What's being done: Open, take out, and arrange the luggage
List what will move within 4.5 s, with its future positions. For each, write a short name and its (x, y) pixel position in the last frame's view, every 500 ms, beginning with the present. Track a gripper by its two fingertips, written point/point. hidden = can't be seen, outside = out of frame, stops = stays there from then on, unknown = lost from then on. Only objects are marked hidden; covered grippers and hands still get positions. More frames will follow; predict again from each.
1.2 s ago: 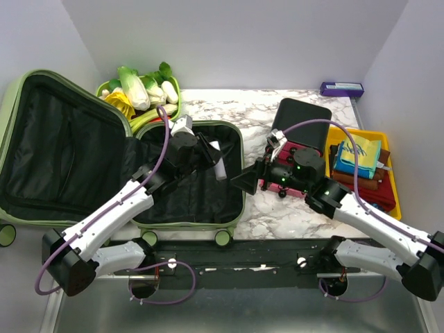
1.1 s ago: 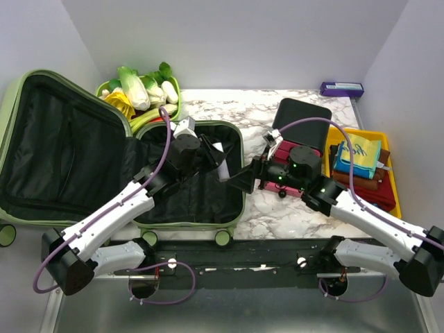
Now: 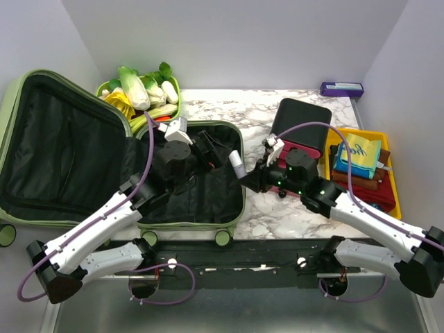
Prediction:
pink drawer: (287, 182) (286, 180) (286, 178) (286, 176) (286, 175) (287, 174) (287, 173) (288, 168) (290, 163) (290, 160)
robot's left gripper: (210, 156)/(230, 149) (179, 161)/(203, 156) (164, 165)/(189, 159) (163, 165)/(187, 158) (164, 167)/(188, 161) (162, 172)/(185, 164) (162, 177)/(185, 169) (162, 178)/(185, 170) (160, 181)/(184, 172) (158, 182)/(181, 174)
robot's right gripper: (241, 179)/(244, 176) (280, 184)/(283, 179) (287, 180)/(290, 175) (288, 181)/(295, 168) (268, 180)/(280, 171) (275, 195)/(289, 195) (278, 190)/(284, 192) (281, 179)/(285, 180) (280, 165)/(289, 168) (278, 159)/(293, 164)

